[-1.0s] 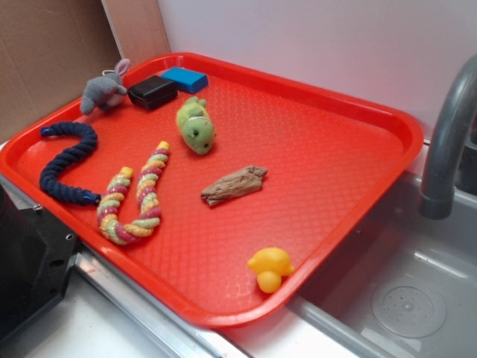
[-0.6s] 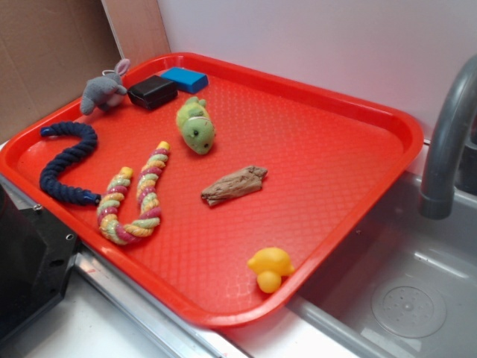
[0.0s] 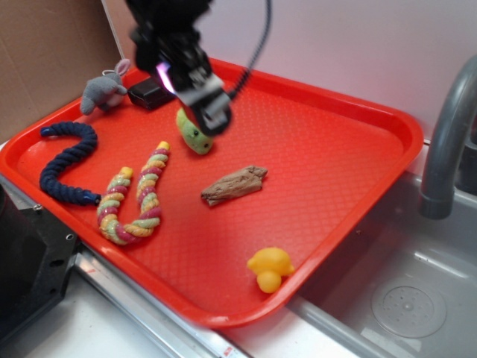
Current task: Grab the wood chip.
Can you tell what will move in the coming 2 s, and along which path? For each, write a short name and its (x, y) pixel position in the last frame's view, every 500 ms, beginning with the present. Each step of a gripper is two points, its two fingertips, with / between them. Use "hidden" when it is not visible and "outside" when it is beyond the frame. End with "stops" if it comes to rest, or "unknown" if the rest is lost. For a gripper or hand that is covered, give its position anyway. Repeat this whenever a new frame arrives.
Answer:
brown wood chip: (234, 186) (234, 186) (235, 186) (181, 117) (128, 47)
black robot gripper: (215, 133)/(177, 94) (241, 200)/(212, 159) (247, 209)/(230, 182) (198, 133)/(178, 111) (148, 58)/(126, 41)

